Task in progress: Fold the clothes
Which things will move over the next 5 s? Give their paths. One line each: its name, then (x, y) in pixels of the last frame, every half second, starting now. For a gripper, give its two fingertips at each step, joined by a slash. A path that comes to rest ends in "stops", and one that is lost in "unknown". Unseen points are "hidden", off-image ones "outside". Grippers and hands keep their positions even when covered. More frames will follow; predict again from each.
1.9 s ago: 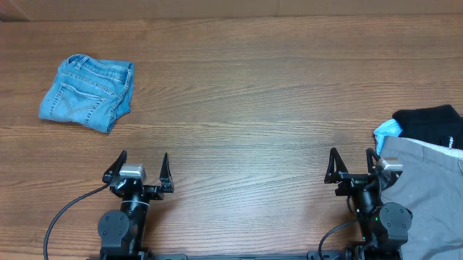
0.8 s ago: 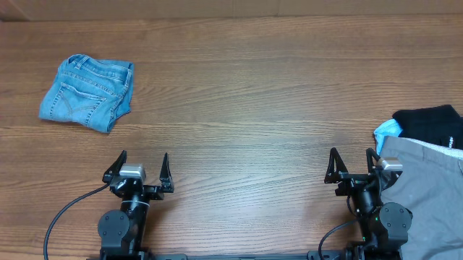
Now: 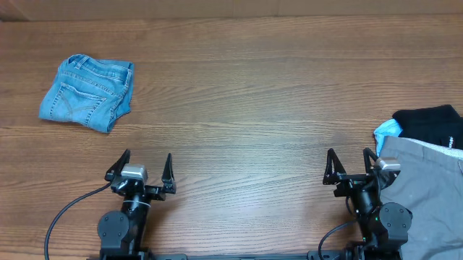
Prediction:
grey shorts: (440, 206) (440, 206) (440, 206) (440, 206) (439, 203) (419, 184) (368, 160) (330, 154) (329, 153) (268, 145) (246, 144)
robot's left gripper: (130, 151)/(169, 155) (127, 140)/(169, 148) (133, 111)/(173, 111) (138, 111)/(176, 110) (139, 106)/(177, 106) (140, 104)/(178, 104) (130, 105)/(169, 105) (197, 101)/(200, 102) (229, 121)/(229, 121) (161, 122)/(161, 122) (122, 96)/(133, 94)
robot's right gripper: (330, 151)/(364, 150) (336, 144)/(370, 151) (360, 105)/(394, 126) (383, 138)/(403, 161) (391, 148)/(394, 151) (386, 102)/(386, 103) (234, 90)/(244, 93) (325, 55)/(345, 70) (349, 73)/(374, 91) (332, 83)/(357, 100) (325, 117)/(349, 129)

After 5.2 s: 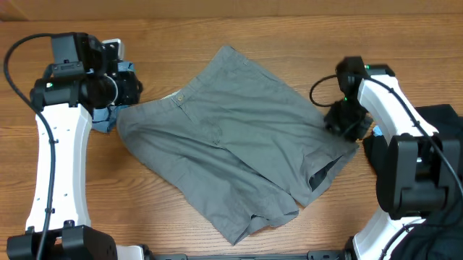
grey shorts: (237, 143) (245, 140) (258, 139) (255, 136) (231, 123) (208, 115) (209, 114) (215, 112) (221, 110) (227, 109) (229, 111)
robot's left gripper: (131, 89)/(143, 87) (158, 88)/(174, 90) (198, 75)/(201, 76) (222, 77)/(224, 78) (162, 76)/(162, 76) (137, 43)/(154, 43) (138, 102)/(160, 103) (147, 142)/(169, 142) (145, 148)/(169, 148) stops
robot's right gripper: (335, 136)/(344, 141) (349, 117)/(350, 117) (372, 61)/(380, 69) (330, 92)/(339, 98) (323, 108)/(334, 113) (302, 125)/(312, 130) (289, 138)/(300, 144) (290, 132)/(294, 135) (323, 120)/(328, 126) (298, 172)/(308, 179) (305, 197)/(306, 197)

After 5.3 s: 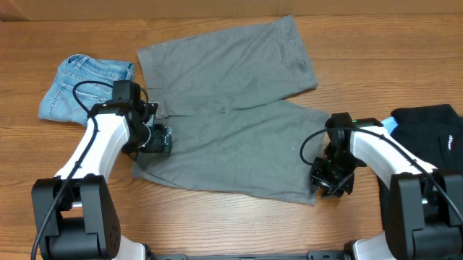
robot's left gripper: (144, 147)/(171, 147) (132, 153)/(152, 149) (114, 138)/(147, 125) (117, 181)/(147, 162) (126, 183)/(146, 167) (137, 173)/(150, 162) (134, 181)/(156, 163) (129, 177)/(153, 159) (124, 181)/(149, 162) (128, 182)/(146, 162) (137, 182)/(152, 164)
robot's right gripper: (312, 192)/(322, 196) (315, 166)/(323, 171) (313, 157)/(334, 167) (312, 162)/(333, 173) (313, 162)/(334, 173) (315, 162)/(337, 173) (309, 184)/(326, 198) (306, 196)/(308, 199) (308, 169)/(308, 169) stops

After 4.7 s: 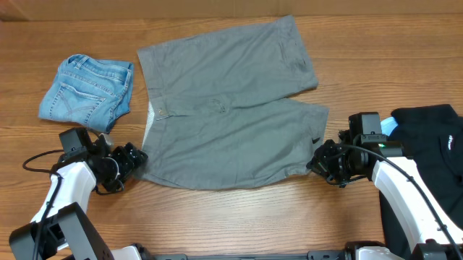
grey shorts: (229, 108) (229, 108) (227, 111) (225, 119) (230, 127) (228, 117) (226, 114) (225, 114) (224, 117) (223, 120) (223, 122)
robot's left gripper: (129, 176)/(147, 157) (140, 180)/(151, 165) (149, 183)/(150, 182) (128, 183)/(129, 183) (126, 180)/(127, 180) (122, 131)/(123, 130) (110, 114)/(129, 102) (117, 130)/(137, 119) (151, 144)/(154, 142) (136, 155)/(138, 154) (140, 147)/(147, 143)
robot's right gripper: (308, 166)/(308, 166) (308, 167)/(308, 167) (312, 170)/(313, 171) (332, 182)/(332, 182) (348, 139)/(348, 139) (308, 77)/(308, 77) (303, 59)/(315, 72) (327, 105)/(345, 121) (308, 125)/(315, 128) (337, 99)/(343, 102) (293, 107)/(296, 108)

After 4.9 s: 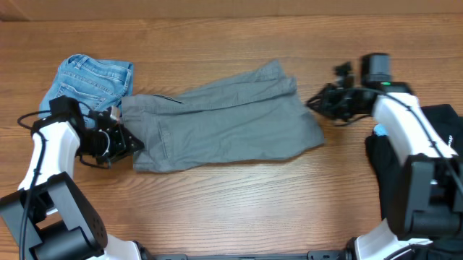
grey shorts: (222, 122) (235, 126) (257, 139) stops
robot's left gripper: (137, 149)/(143, 145) (145, 140)/(158, 136) (149, 137)/(163, 133) (155, 137)/(171, 135) (165, 128)/(170, 127) (204, 115)/(205, 116) (194, 113)/(202, 115) (153, 104)/(175, 103) (168, 102)/(169, 102) (152, 118)/(163, 115) (179, 151)/(181, 151)
robot's right gripper: (306, 105)/(309, 106) (303, 141)/(303, 141) (323, 135)/(328, 138) (311, 104)/(311, 104) (300, 116)/(300, 116) (270, 114)/(270, 114) (268, 105)/(271, 106) (290, 137)/(298, 141) (298, 151)/(304, 155) (299, 148)/(306, 153) (331, 151)/(338, 157)

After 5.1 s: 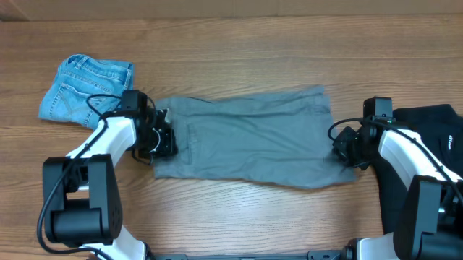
grey shorts: (252, 138) (227, 140) (226, 131) (225, 131) (225, 131) (225, 131) (225, 129) (236, 137) (255, 147) (260, 149) (260, 149)
robot's left gripper: (172, 152)/(175, 151) (149, 149)/(153, 147) (148, 149)/(153, 147) (146, 149)/(154, 146) (171, 124)/(179, 124) (204, 111)/(214, 115) (204, 113)/(214, 118) (198, 121)/(207, 125) (184, 114)/(190, 116) (193, 119)/(210, 129) (191, 127)/(191, 127)
robot's right gripper: (335, 151)/(340, 156) (317, 160)/(336, 174) (324, 150)/(324, 150) (326, 151)/(335, 160) (275, 175)/(286, 180) (253, 173)/(262, 180) (249, 164)/(254, 169) (272, 175)/(272, 175) (306, 189)/(306, 189) (308, 184)/(308, 184) (311, 189)/(311, 189)

